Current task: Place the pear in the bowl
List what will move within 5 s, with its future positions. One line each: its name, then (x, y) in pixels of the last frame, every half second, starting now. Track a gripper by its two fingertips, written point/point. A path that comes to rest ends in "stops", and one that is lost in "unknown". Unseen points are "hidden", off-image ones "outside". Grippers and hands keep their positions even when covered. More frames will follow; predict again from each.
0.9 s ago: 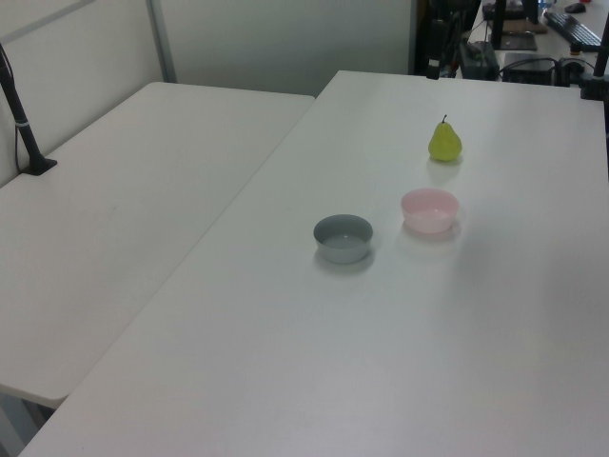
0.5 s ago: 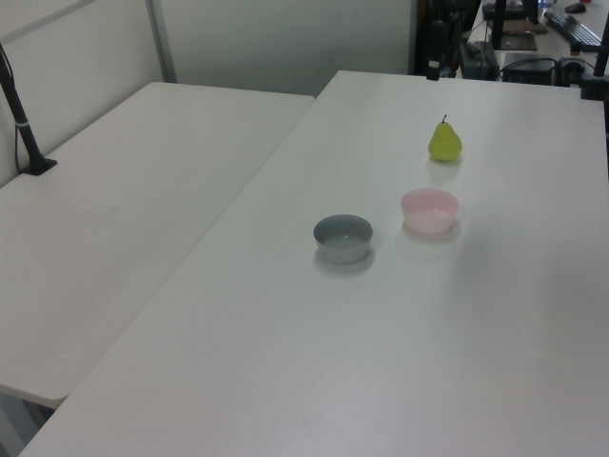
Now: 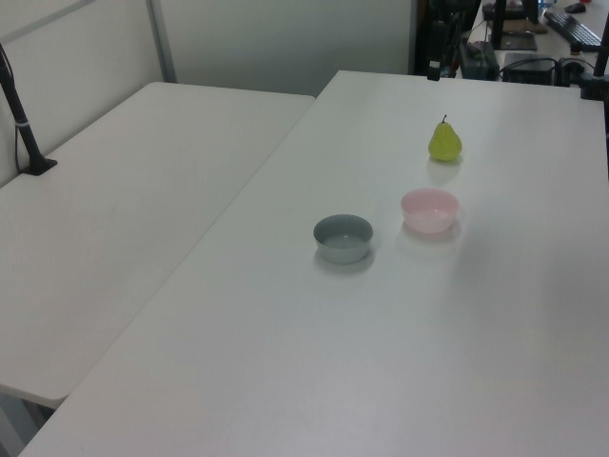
green pear: (444, 143) (444, 143) (444, 143) (444, 143) (444, 142) (443, 142) (440, 126) (448, 91) (444, 126) (437, 167) (430, 188)
gripper: (445, 66)/(434, 80) (455, 53)/(457, 72) (464, 64)/(465, 84) (456, 106)/(454, 125) (449, 129)/(444, 147) (447, 136)/(443, 148) (443, 123)/(440, 135) (450, 86)/(447, 98) (449, 121)/(444, 136) (438, 162)/(433, 177) (429, 181)/(425, 197)

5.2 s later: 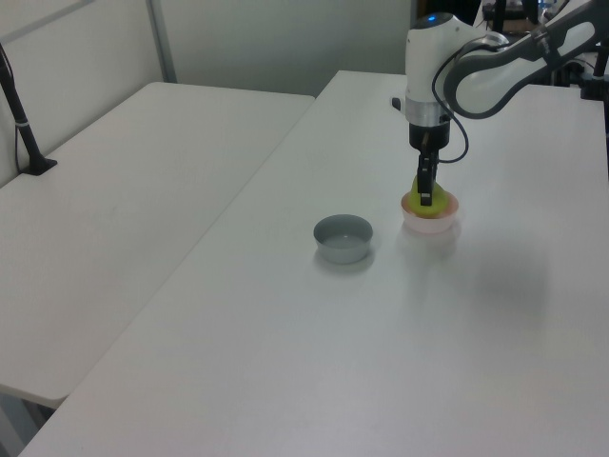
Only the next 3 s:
gripper: (429, 187)/(426, 204) (430, 188)/(427, 206) (428, 168)/(420, 191) (445, 91)/(432, 112) (465, 50)/(451, 67) stops

